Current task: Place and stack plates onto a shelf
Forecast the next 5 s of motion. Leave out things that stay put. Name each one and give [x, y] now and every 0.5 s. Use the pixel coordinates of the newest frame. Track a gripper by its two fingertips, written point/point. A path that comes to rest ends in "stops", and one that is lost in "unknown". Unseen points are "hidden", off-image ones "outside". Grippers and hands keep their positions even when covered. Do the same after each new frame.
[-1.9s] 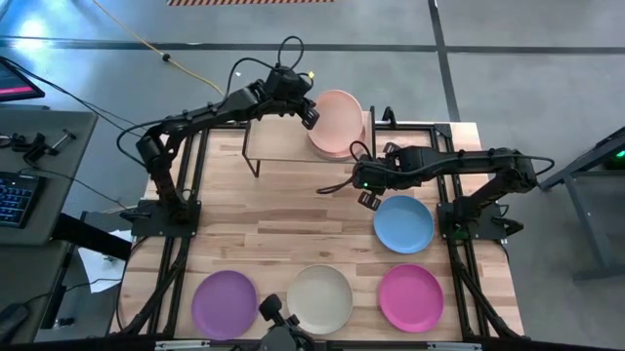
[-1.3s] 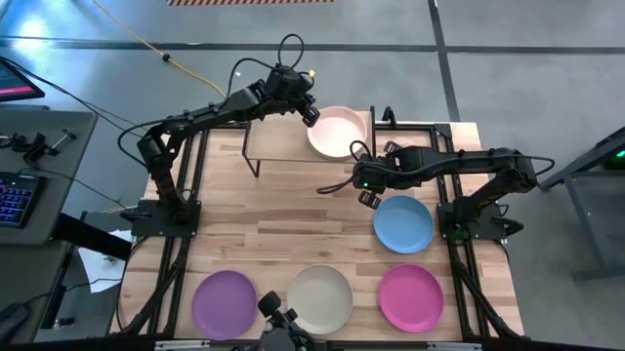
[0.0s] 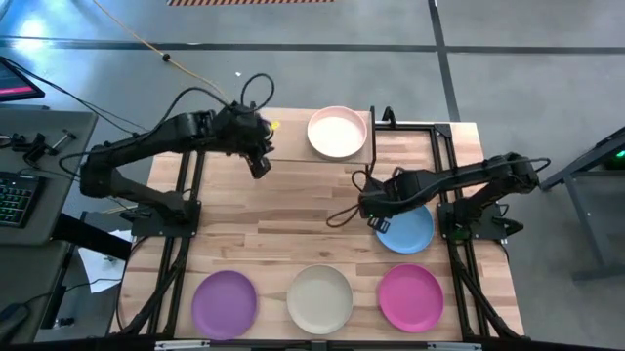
blue plate: [403, 224] [403, 224] [403, 224] [403, 224] [403, 224] [403, 224] [403, 224] [402, 224] [395, 217] [386, 210] [380, 206]
robot's left gripper: [271, 145]/[273, 149] [271, 173]/[272, 177] [272, 175]/[273, 179] [271, 180]/[272, 184] [271, 181]/[272, 184] [271, 181]/[272, 184] [271, 180]/[272, 184] [271, 180]/[272, 184] [271, 180]/[272, 184] [271, 180]/[272, 184] [272, 194]/[272, 198]
robot's right gripper: [380, 203]/[384, 197] [384, 218]/[388, 212] [385, 231]/[389, 226] [388, 240]/[391, 235] [384, 243]/[388, 238] [381, 244]/[385, 239] [380, 246]/[384, 241] [379, 246]/[382, 242] [384, 242]/[384, 242] [375, 233]/[375, 233] [371, 231]/[371, 231]

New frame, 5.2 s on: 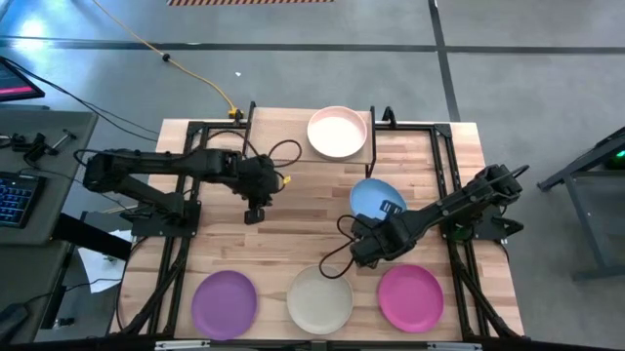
blue plate: [378, 206] [365, 210] [344, 212] [337, 216] [336, 216] [333, 213] [329, 209] [325, 207] [326, 205] [322, 199] [300, 174]
robot's left gripper: [271, 200]/[271, 204] [288, 201]/[287, 205] [297, 208]/[295, 212] [300, 211]/[298, 215] [300, 215]/[298, 218] [300, 215]/[298, 218] [300, 215]/[298, 218] [299, 217]/[298, 218] [299, 218]/[299, 218] [297, 217]/[297, 217] [280, 195]/[280, 195]
robot's right gripper: [370, 230]/[370, 230] [367, 237]/[367, 237] [356, 238]/[356, 238] [357, 240]/[357, 240] [356, 238]/[356, 238] [355, 234]/[355, 234] [348, 231]/[348, 231] [348, 229]/[348, 229] [348, 229]/[348, 228] [347, 228]/[343, 221] [360, 219]/[358, 210]

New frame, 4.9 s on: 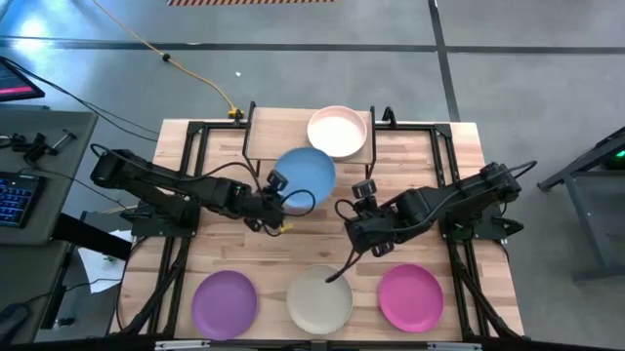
blue plate: [304, 177] [283, 160] [269, 129] [270, 120] [275, 123] [282, 125] [286, 127] [286, 129] [288, 129] [288, 125] [289, 124]
robot's left gripper: [283, 197]/[283, 197] [267, 181]/[267, 181] [250, 148]/[250, 148] [251, 139]/[251, 139] [257, 143]/[257, 143] [270, 147]/[270, 147] [269, 148]/[269, 148] [272, 153]/[272, 153] [274, 150]/[274, 152] [273, 140]/[271, 145] [270, 136]/[268, 142]

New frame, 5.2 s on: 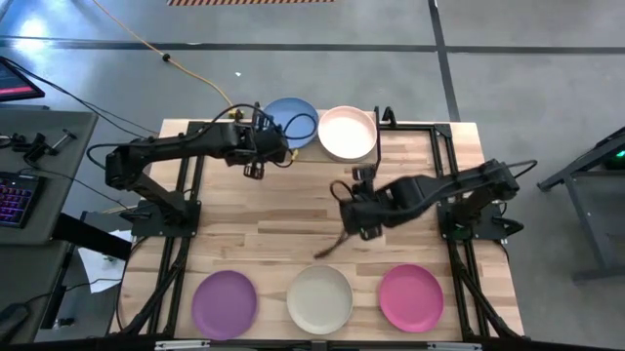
robot's left gripper: [267, 140]/[266, 146] [262, 166]/[261, 172] [253, 183]/[253, 190] [249, 187]/[249, 194] [249, 187]/[249, 194] [249, 187]/[249, 194] [249, 187]/[249, 194] [249, 187]/[249, 194] [249, 188]/[249, 195] [238, 214]/[238, 221] [230, 237]/[230, 244]
robot's right gripper: [352, 201]/[351, 192] [337, 154]/[339, 145] [333, 136]/[335, 128] [328, 148]/[331, 141] [328, 144]/[330, 137] [327, 152]/[330, 144] [332, 149]/[335, 142] [337, 149]/[340, 142] [338, 147]/[341, 140] [339, 156]/[341, 148] [341, 162]/[343, 153]

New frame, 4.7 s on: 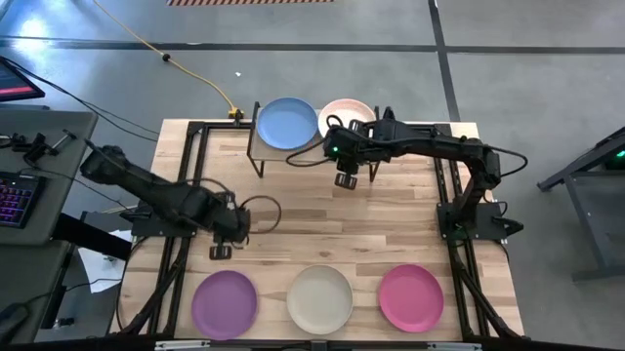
purple plate: [225, 305] [225, 305] [225, 305] [225, 305] [225, 305] [226, 304] [231, 298] [237, 284] [257, 243] [268, 162] [280, 112]
robot's left gripper: [234, 228]/[234, 234] [233, 249]/[232, 255] [233, 264]/[233, 270] [231, 268]/[231, 274] [229, 270]/[229, 276] [228, 270]/[228, 275] [233, 266]/[233, 266] [236, 252]/[236, 253] [247, 213]/[247, 213] [246, 135]/[246, 135] [251, 83]/[251, 83]
robot's right gripper: [340, 161]/[342, 153] [341, 162]/[343, 153] [341, 162]/[343, 153] [340, 161]/[342, 153] [340, 161]/[342, 153] [340, 161]/[342, 153] [340, 161]/[342, 153] [340, 169]/[342, 160] [344, 181]/[345, 172] stops

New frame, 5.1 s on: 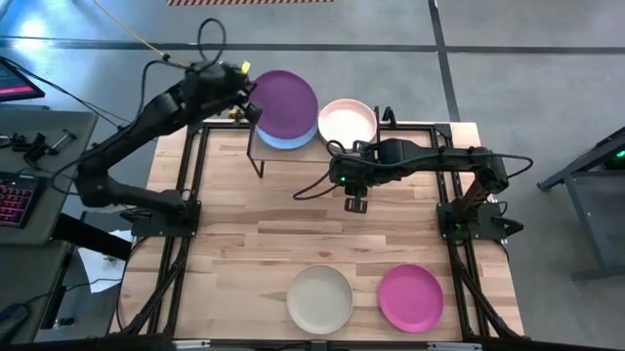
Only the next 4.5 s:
purple plate: [283, 104] [285, 98] [283, 108] [286, 116] [285, 120] stops
robot's left gripper: [254, 83]/[254, 83] [257, 80]/[257, 80] [258, 90]/[258, 90] [262, 97]/[262, 97] [261, 95]/[262, 96] [261, 95]/[262, 96] [254, 112]/[255, 113] [258, 140]/[259, 142] [263, 167]/[264, 169] [279, 209]/[279, 211]
robot's right gripper: [347, 185]/[348, 176] [348, 185]/[350, 176] [348, 185]/[350, 176] [348, 185]/[350, 176] [348, 185]/[350, 176] [348, 185]/[350, 176] [356, 199]/[357, 190] [377, 214]/[377, 205] stops

